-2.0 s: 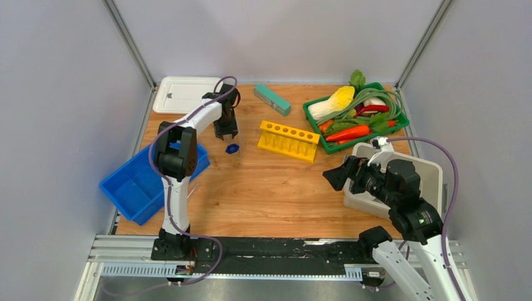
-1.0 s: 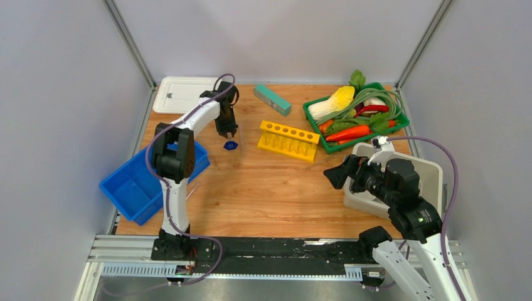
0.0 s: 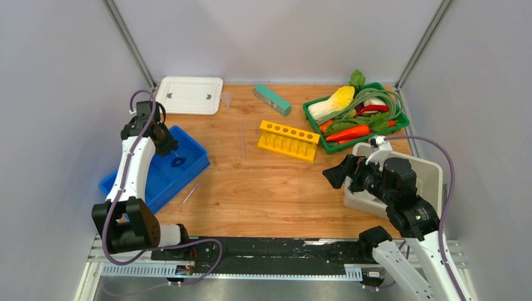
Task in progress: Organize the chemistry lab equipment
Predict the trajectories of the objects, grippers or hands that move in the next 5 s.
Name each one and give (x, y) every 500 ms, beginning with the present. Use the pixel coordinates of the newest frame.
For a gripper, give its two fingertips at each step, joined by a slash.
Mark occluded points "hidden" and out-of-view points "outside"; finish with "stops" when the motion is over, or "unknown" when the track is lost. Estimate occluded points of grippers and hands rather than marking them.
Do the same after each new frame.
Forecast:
graduated cylinder with blue base: (174, 155) (171, 163) (171, 165) (171, 167) (171, 167) (170, 167) (170, 167) hidden hidden (170, 167) (170, 167)
robot's left gripper: (170, 152)/(174, 150) (165, 161)/(169, 159) (166, 164)/(170, 161) (171, 172)/(174, 169) (170, 173)/(174, 170) (165, 163)/(173, 157) (186, 107)/(195, 104) (222, 101)/(230, 100) (227, 111)/(234, 110) (225, 113)/(231, 111) (229, 113)/(230, 113)

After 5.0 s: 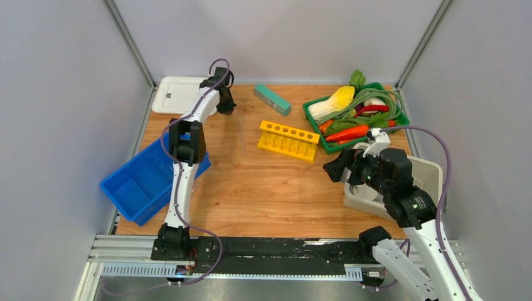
robot's left gripper: (230, 113)/(230, 113) (234, 104)/(234, 104) (196, 106)/(196, 106) (156, 166)/(156, 166) (148, 180)/(148, 180) (152, 185)/(152, 185) (152, 189)/(154, 187) (152, 185)/(156, 182) (172, 163)/(188, 158) (184, 172)/(198, 173) (187, 168)/(196, 174)

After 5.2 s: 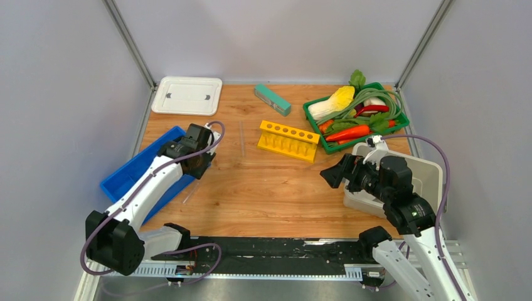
short glass test tube: (190, 194) (190, 194) (190, 194) (190, 194) (190, 194) (190, 194) (190, 194) (190, 194) (192, 195) (223, 194) (256, 194)
robot's left gripper: (189, 169)/(197, 173) (177, 137)/(189, 139) (161, 157)/(173, 157) (148, 162)/(160, 161) (146, 164)/(157, 163) (145, 164)/(156, 163) (145, 163)/(156, 162) (143, 165)/(154, 164) (142, 165)/(153, 164) (145, 165)/(156, 164) (162, 164)/(173, 164)
robot's right gripper: (321, 172)/(341, 173) (281, 162)/(302, 163) (217, 169)/(235, 171) (201, 172)/(215, 178) (198, 180)/(208, 185) (198, 182)/(205, 187) (198, 181)/(205, 186) (198, 181)/(204, 186) (199, 183)/(203, 186) (235, 182)/(240, 186) (263, 180)/(269, 183)

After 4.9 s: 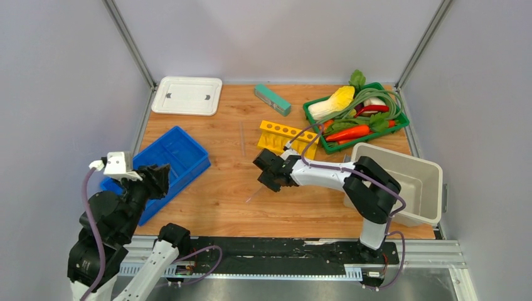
short glass test tube: (255, 193) (262, 199) (268, 205) (267, 206) (263, 199) (254, 183) (248, 178) (244, 177) stops
robot's left gripper: (158, 164)/(168, 163) (185, 172)/(194, 173) (186, 172)/(195, 173) (190, 175)/(199, 176) (208, 181)/(219, 183) (232, 180)/(240, 182) (244, 174)/(250, 176) (249, 176)/(251, 177) (244, 177)/(246, 179) (243, 179)/(245, 182) (238, 176)/(247, 184)
robot's right gripper: (262, 180)/(268, 184) (267, 177)/(276, 183) (269, 191)/(278, 197) (271, 196)/(275, 198) (267, 187)/(271, 189) (257, 169)/(260, 170) (249, 160)/(252, 161) (248, 162)/(252, 163) (243, 157)/(252, 158) (241, 165)/(248, 165) (243, 164)/(246, 164)

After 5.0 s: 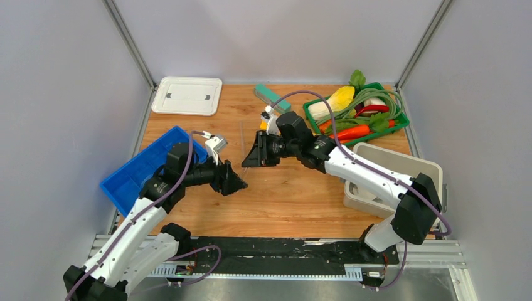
short glass test tube: (242, 179) (259, 137) hidden hidden hidden hidden hidden hidden hidden hidden (265, 131)
robot's left gripper: (237, 176)/(247, 184) (221, 172)/(235, 181) (200, 167)/(217, 174) (201, 169)/(219, 176) (201, 169)/(218, 176) (200, 169)/(218, 176) (194, 169)/(212, 175) (185, 168)/(204, 172) stops
robot's right gripper: (244, 163)/(247, 163) (268, 120)/(272, 120) (266, 117)/(270, 116) (265, 117)/(269, 116) (264, 119)/(268, 118) (264, 128)/(270, 126) (257, 125)/(267, 123) (242, 133)/(252, 130) (241, 144)/(250, 141) (242, 148)/(249, 146) (246, 154)/(250, 153)

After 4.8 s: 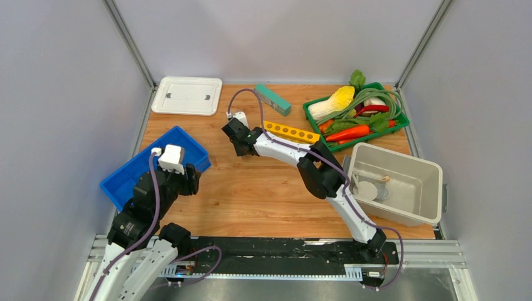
long glass test tube: (243, 139) hidden (254, 145) (250, 146) (247, 153) (247, 162) (245, 169) (247, 168) (259, 151) hidden hidden
robot's left gripper: (185, 168)/(200, 171) (199, 170)/(211, 170) (230, 152)/(240, 152) (248, 146)/(254, 146) (255, 148)/(256, 148) (250, 158)/(252, 160) (252, 162)/(254, 165) (252, 163)/(254, 166) (247, 165)/(255, 175) (230, 176)/(240, 189) (228, 176)/(238, 189)
robot's right gripper: (243, 150)/(247, 148) (255, 160)/(258, 158) (263, 164)/(266, 163) (257, 167)/(260, 166) (251, 172)/(258, 169) (259, 143)/(273, 139) (243, 140)/(256, 136) (246, 143)/(250, 142) (265, 123)/(269, 122) (289, 101)/(293, 101) (286, 103)/(290, 103)

